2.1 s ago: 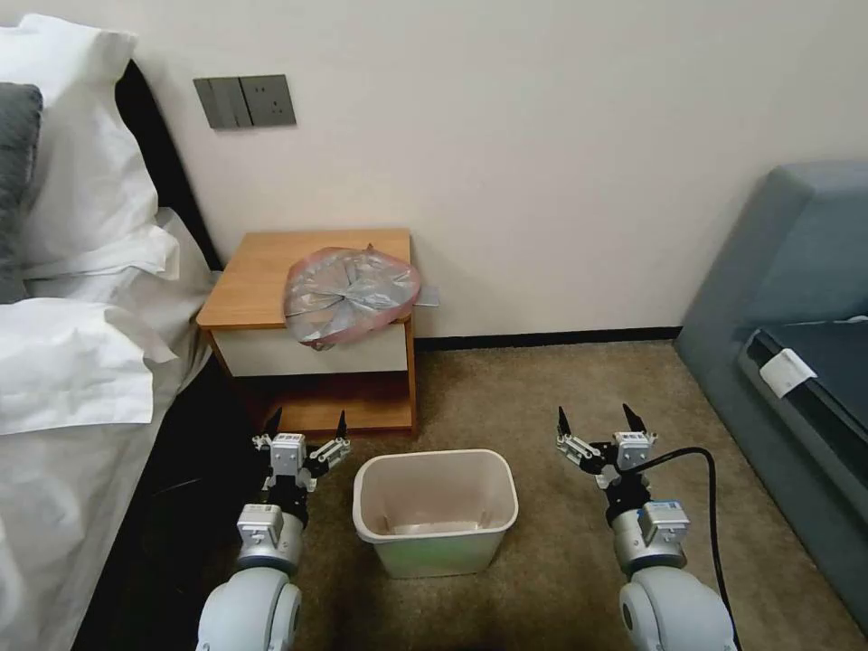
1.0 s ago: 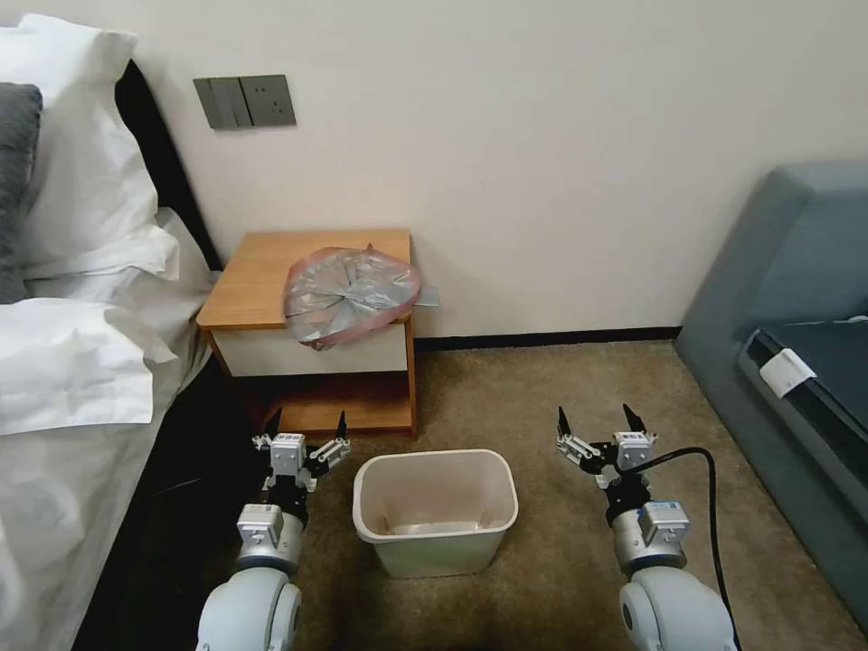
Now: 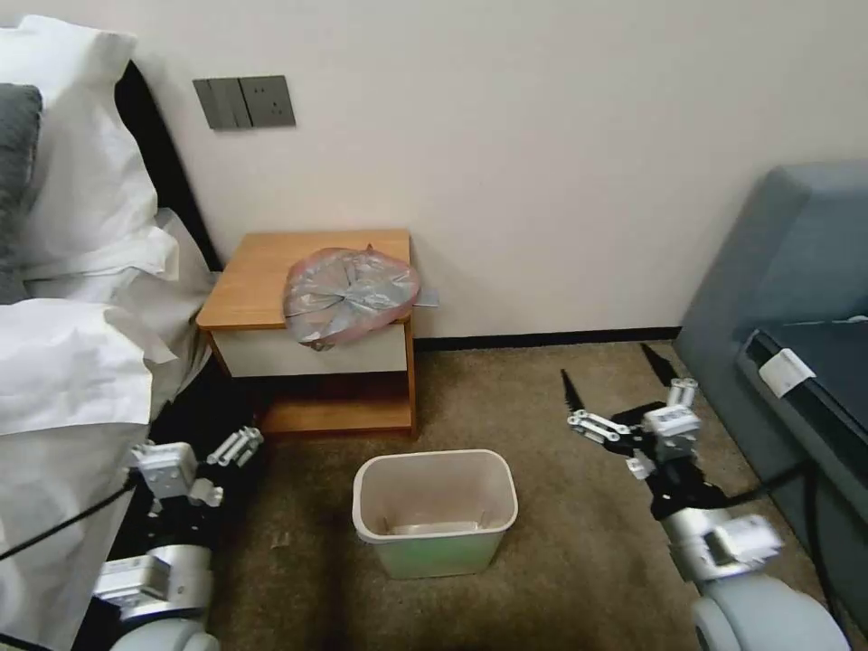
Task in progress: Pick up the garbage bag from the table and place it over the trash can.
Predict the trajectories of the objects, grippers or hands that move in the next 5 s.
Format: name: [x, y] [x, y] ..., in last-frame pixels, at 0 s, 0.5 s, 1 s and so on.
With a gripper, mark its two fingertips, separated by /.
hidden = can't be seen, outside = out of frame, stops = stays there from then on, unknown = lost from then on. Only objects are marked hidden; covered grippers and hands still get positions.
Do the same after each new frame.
gray garbage bag with pink rim: [350, 296] [350, 296] [350, 296] [350, 296] [350, 296] [350, 296] [344, 305] [334, 366] [333, 447] [357, 503] [360, 517]
robot's left gripper: [169, 403]/[248, 392] [212, 429]/[284, 421] [222, 439]/[291, 429] [205, 437]/[274, 425] [198, 436]/[268, 422] [194, 434]/[264, 420] [189, 433]/[260, 419] [161, 412]/[237, 396] [144, 398]/[224, 381] [153, 399]/[232, 383] [164, 402]/[242, 387]
robot's right gripper: [642, 349]/[564, 374] [556, 319]/[511, 364] [477, 298]/[455, 340] [441, 271]/[426, 313] [431, 278]/[422, 305] [427, 294]/[425, 297] [424, 295]/[424, 296] [417, 352]/[417, 352] [421, 438]/[421, 438] [444, 474]/[444, 474] [469, 467]/[457, 491]

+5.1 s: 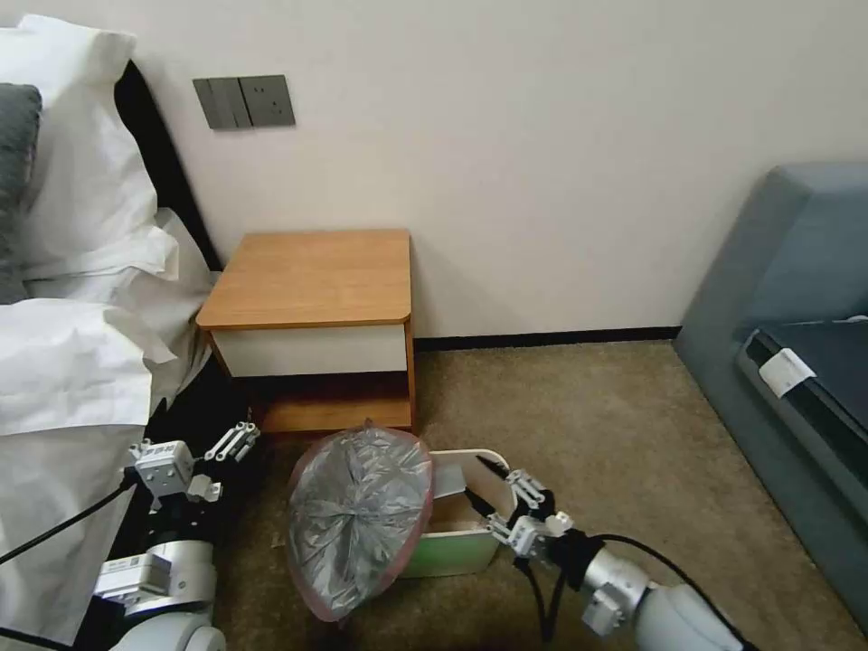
gray garbage bag with pink rim: [359, 518] [362, 517] [367, 513] [369, 514] [372, 514] [378, 511] [388, 509] [384, 510] [376, 510] [347, 471] [327, 457]
light plastic trash can: [435, 513] [435, 513] [435, 513] [435, 513] [435, 513] [435, 513] [435, 513] [434, 517] [429, 518] [400, 467] [385, 449]
robot's left gripper: [165, 400]/[243, 387] [186, 407]/[261, 397] [295, 424]/[358, 421] [306, 472]/[358, 463] [314, 493]/[365, 484] [321, 496]/[368, 489] [334, 499]/[380, 493] [355, 497]/[370, 495] [352, 495]/[358, 495] [318, 444]/[325, 444] [293, 431]/[300, 430]
robot's right gripper: [484, 459]/[468, 491] [555, 391]/[514, 444] [587, 358]/[533, 402] [581, 370]/[529, 413] [586, 375]/[534, 417] [586, 375]/[532, 418] [589, 374]/[536, 417] [586, 374]/[532, 416] [586, 372]/[531, 415] [499, 380]/[437, 422] [407, 391]/[352, 444]

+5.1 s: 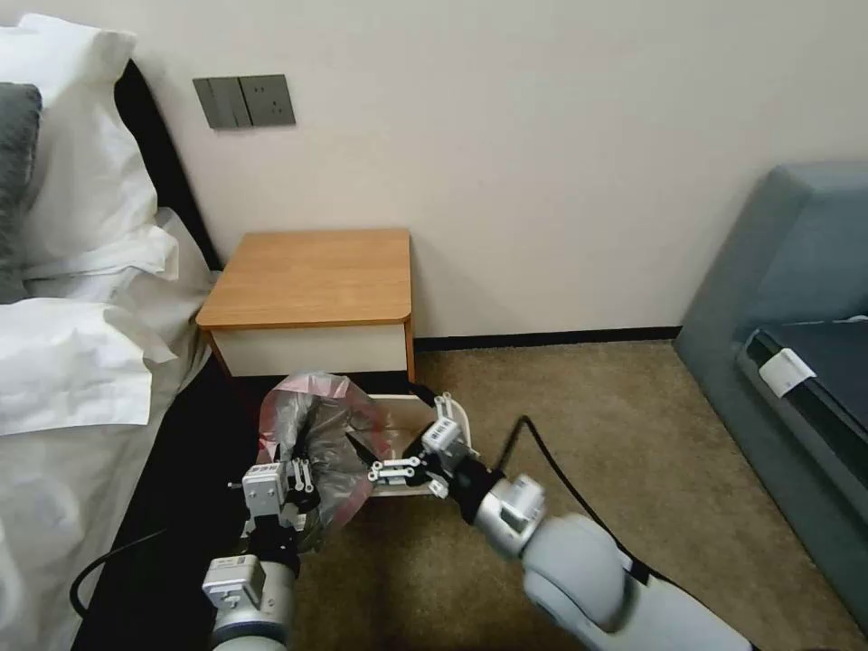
gray garbage bag with pink rim: [323, 454] [315, 452] [316, 453] [321, 458] [341, 452] [354, 444] [342, 435] [329, 426] [325, 434] [324, 442] [340, 447]
light plastic trash can: [382, 445] [377, 442] [377, 442] [378, 449] [387, 450] [391, 450] [379, 441] [367, 433] [364, 438] [362, 445] [362, 451]
robot's left gripper: [293, 429]/[300, 428] [287, 429]/[294, 428] [288, 428]/[296, 427] [293, 435]/[300, 434] [311, 434]/[318, 434] [301, 416]/[309, 416] [288, 411]/[295, 410] [274, 410]/[281, 409] [283, 410]/[291, 410] [284, 406]/[291, 408] [308, 415]/[315, 418]
robot's right gripper: [403, 385]/[349, 438] [373, 385]/[340, 420] [356, 402]/[348, 410] [352, 400]/[351, 400] [388, 353]/[388, 353] [444, 350]/[444, 350] [480, 338]/[465, 357] [462, 352]/[410, 391] [418, 321]/[379, 389] [366, 317]/[340, 385] [352, 296]/[329, 360]

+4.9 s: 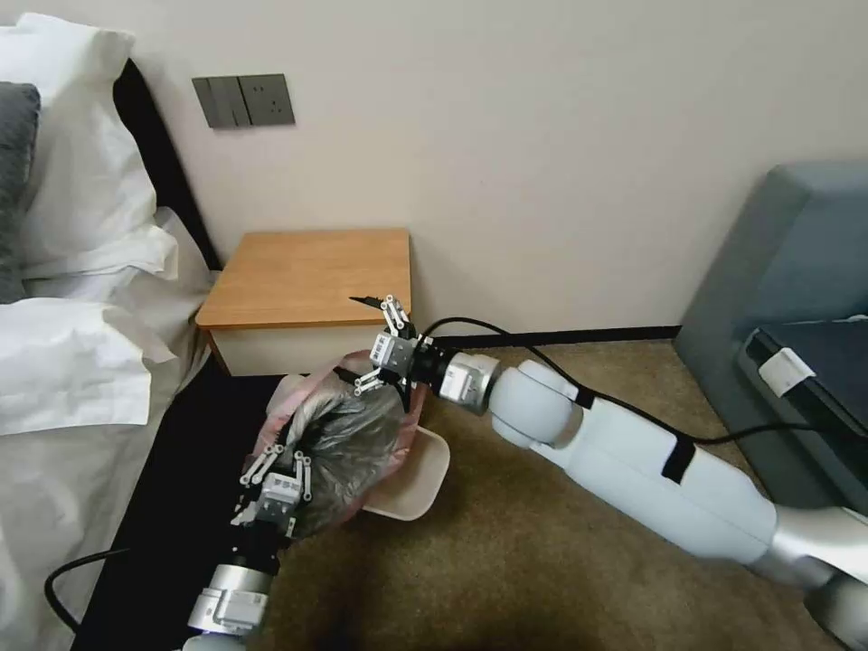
gray garbage bag with pink rim: [336, 444] [346, 453] [320, 433] [310, 419] [312, 418] [314, 421] [312, 424] [313, 426] [322, 426] [324, 417] [325, 413]
light plastic trash can: [359, 448] [365, 458] [354, 441] [350, 428] [354, 427] [354, 427] [350, 423] [346, 419] [339, 409] [332, 402] [328, 399]
robot's left gripper: [302, 410]/[309, 413] [322, 423]/[328, 425] [279, 419]/[286, 419] [266, 413]/[273, 412] [268, 411]/[275, 410] [269, 410]/[276, 410] [267, 409]/[275, 408] [257, 404]/[264, 403] [250, 401]/[258, 400] [239, 395]/[246, 393] [236, 390]/[243, 388]
robot's right gripper: [352, 300]/[329, 366] [344, 288]/[325, 349] [398, 287]/[341, 336] [410, 431]/[349, 445] [394, 443]/[339, 454] [367, 441]/[345, 447] [357, 442]/[357, 442] [379, 451]/[378, 451] [399, 445]/[399, 445] [420, 441]/[420, 441] [432, 441]/[431, 441]

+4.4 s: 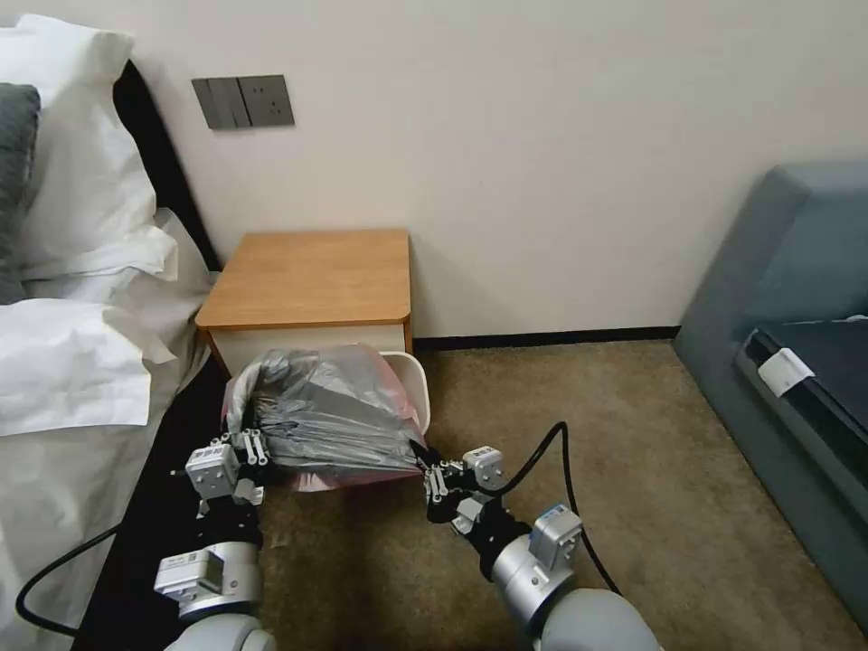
gray garbage bag with pink rim: [324, 418] [325, 414] [327, 412] [332, 417] [337, 420] [341, 419] [345, 417] [351, 413] [362, 406] [365, 408] [376, 412]
light plastic trash can: [332, 403] [329, 400] [327, 398] [335, 403] [341, 406] [342, 407] [344, 408] [346, 408] [351, 408] [357, 404] [370, 410]
robot's left gripper: [239, 396]/[247, 395] [237, 391]/[244, 389] [238, 392]/[245, 390] [251, 395]/[259, 394] [253, 395]/[260, 394] [254, 395]/[262, 394] [256, 397]/[263, 395] [256, 400]/[264, 398] [260, 399]/[267, 397] [268, 390]/[274, 387] [291, 397]/[296, 393]
robot's right gripper: [416, 443]/[415, 443] [433, 440]/[433, 440] [451, 436]/[422, 454] [457, 390]/[402, 426] [436, 392]/[385, 427] [412, 400]/[388, 417] [401, 407]/[401, 407] [428, 380]/[428, 380] [458, 371]/[458, 371] [462, 388]/[461, 388] [456, 393]/[455, 393]

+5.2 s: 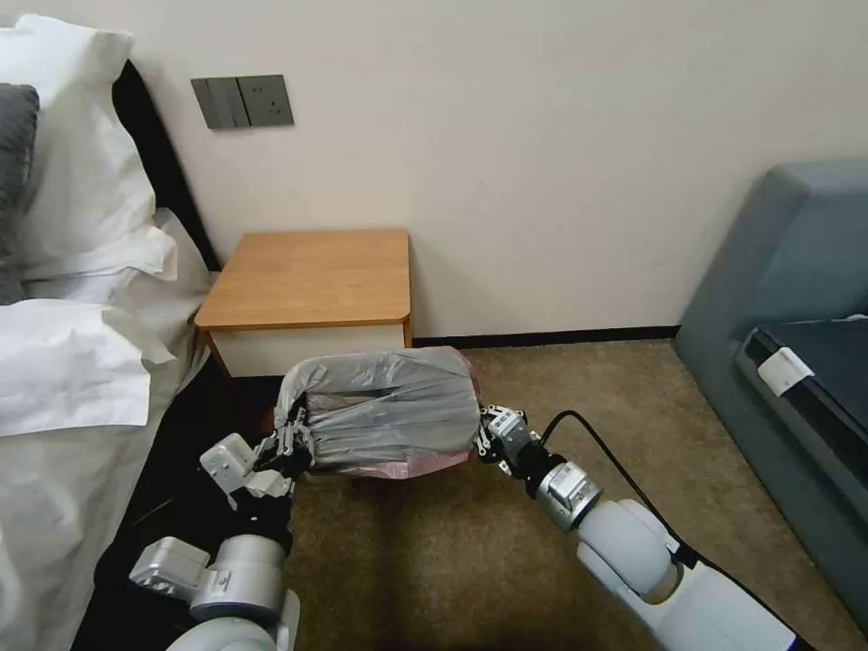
robot's right gripper: [455, 395]/[455, 395] [461, 382]/[452, 391] [504, 353]/[465, 385] [519, 357]/[468, 392] [515, 357]/[467, 391] [519, 352]/[468, 392] [533, 362]/[480, 406] [530, 379]/[477, 410] [516, 394]/[465, 415] [524, 393]/[475, 415] [530, 400]/[481, 424]

